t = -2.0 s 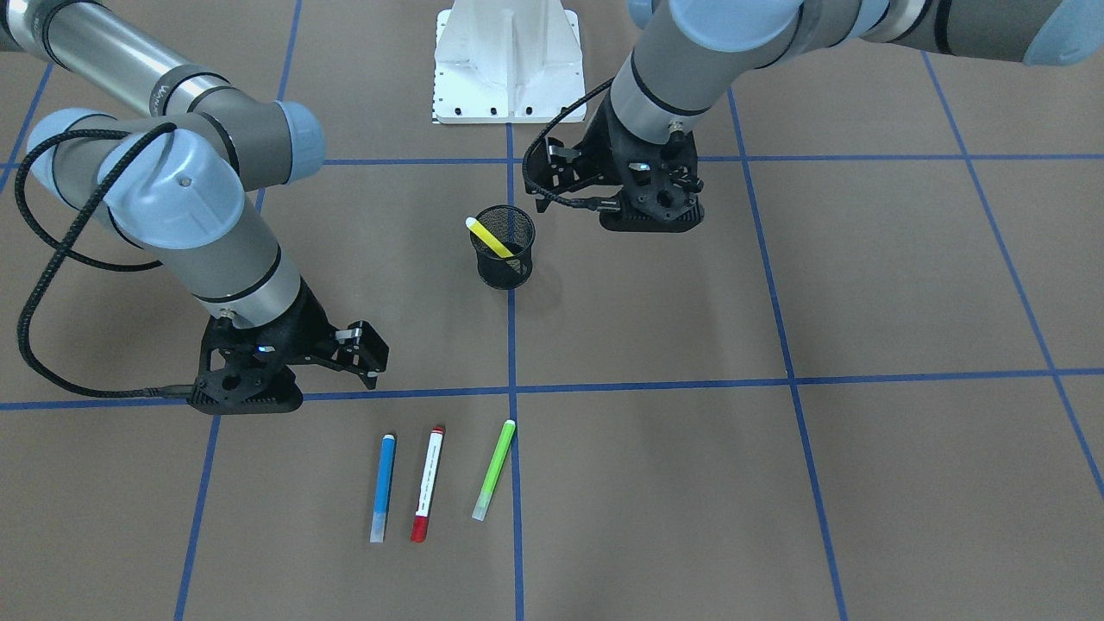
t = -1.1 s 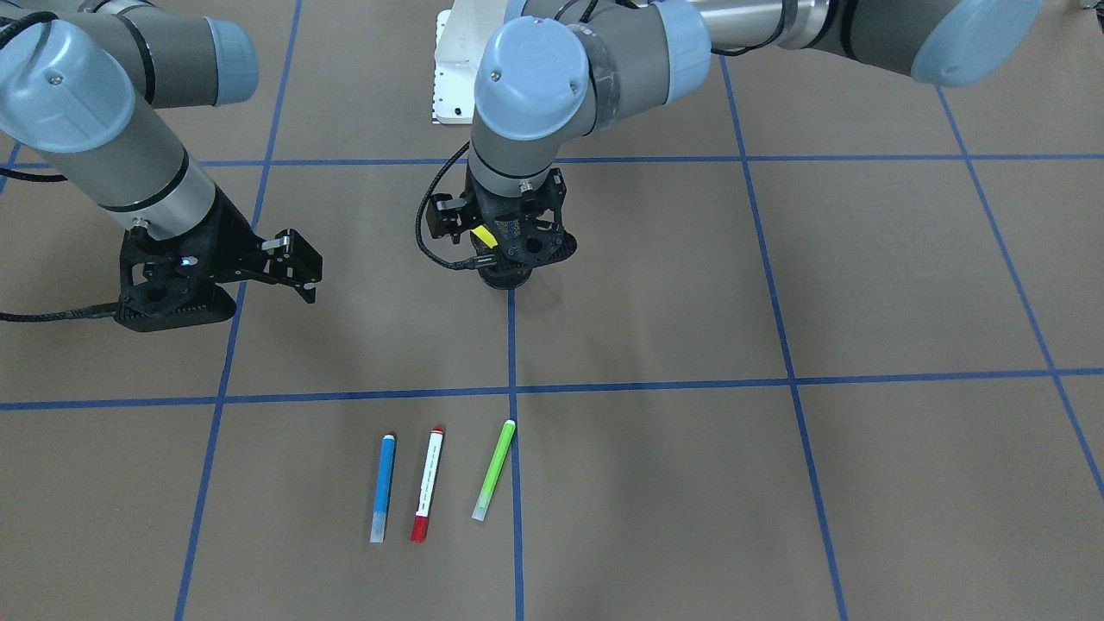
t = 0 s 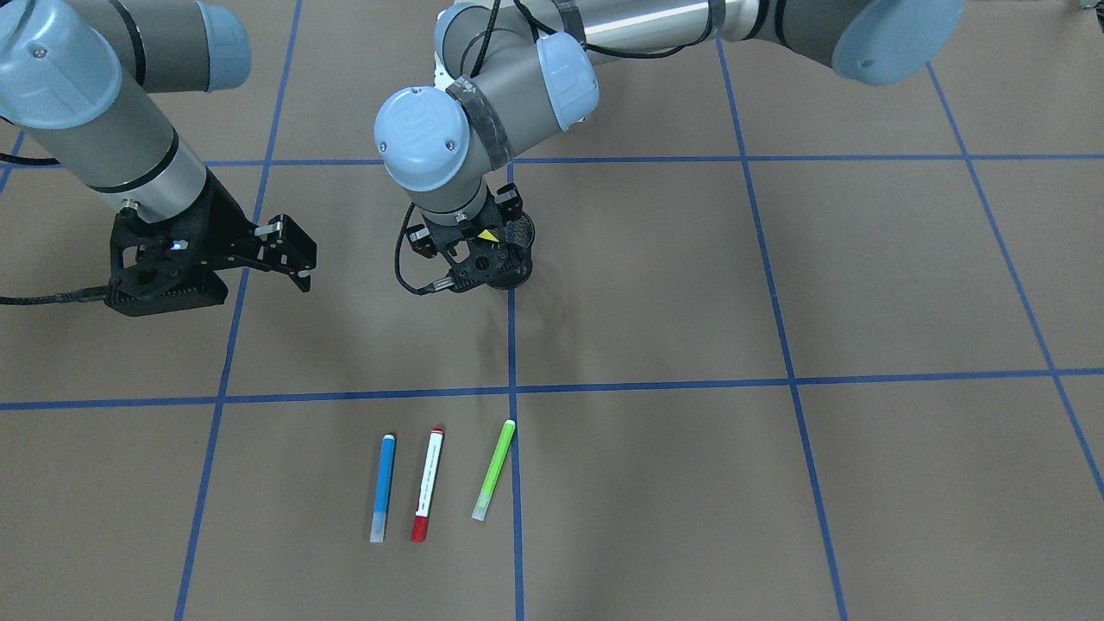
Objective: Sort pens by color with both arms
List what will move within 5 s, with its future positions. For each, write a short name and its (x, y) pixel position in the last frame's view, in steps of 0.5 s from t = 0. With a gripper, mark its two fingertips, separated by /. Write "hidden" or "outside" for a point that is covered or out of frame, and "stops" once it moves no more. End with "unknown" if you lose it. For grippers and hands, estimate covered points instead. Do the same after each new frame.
yellow highlighter pen: (495, 245) (495, 245) (495, 245) (495, 245) (495, 245) (495, 244) (497, 240) (502, 226) (510, 200) (527, 248) (546, 323)
robot's left gripper: (495, 229)/(461, 243) (485, 230)/(469, 236) (484, 230)/(472, 235) (491, 223)/(470, 231) (491, 221)/(470, 230) (491, 219)/(471, 227) (487, 219)/(475, 224) (494, 188)/(483, 193) (504, 166)/(490, 169) (533, 154)/(518, 156) (568, 214)/(552, 212)

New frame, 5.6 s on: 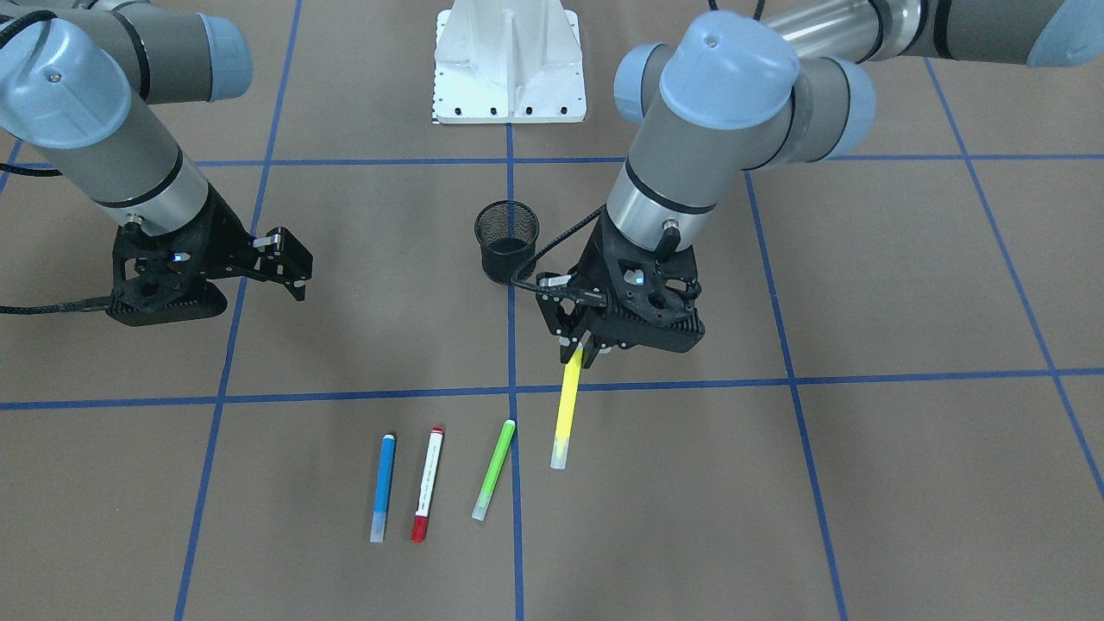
yellow highlighter pen: (568, 405) (581, 505) (574, 508) (563, 495) (564, 490) (573, 492) stops
robot's left gripper: (582, 360)/(566, 357) (597, 465)/(583, 461) (575, 468)/(562, 464) (559, 452)/(544, 448) (581, 450)/(524, 435) (662, 422)/(592, 404) (856, 355)/(782, 334) outside/(1026, 307) outside outside outside
robot's right gripper: (300, 295)/(223, 305) (300, 299)/(223, 309) (300, 303)/(223, 312) (302, 303)/(225, 312) (278, 316)/(197, 326) (157, 347)/(67, 362) outside outside outside outside outside

